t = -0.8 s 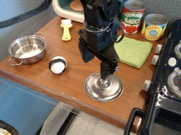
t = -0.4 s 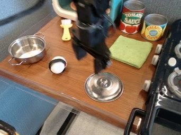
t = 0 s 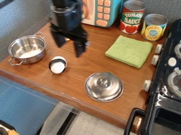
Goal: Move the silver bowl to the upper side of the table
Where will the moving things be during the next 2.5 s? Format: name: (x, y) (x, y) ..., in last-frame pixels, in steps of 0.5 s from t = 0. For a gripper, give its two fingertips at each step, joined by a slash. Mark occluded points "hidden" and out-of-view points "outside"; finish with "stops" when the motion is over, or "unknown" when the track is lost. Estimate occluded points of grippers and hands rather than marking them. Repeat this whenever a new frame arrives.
silver bowl with handles: (27, 50) (27, 50) (35, 48) (55, 45) (74, 42) (90, 39)
black robot gripper: (60, 47)/(78, 57) (48, 49)/(65, 56) (47, 48)/(62, 53) (64, 42)/(74, 46) (81, 36)/(87, 39) (94, 32)/(96, 33)

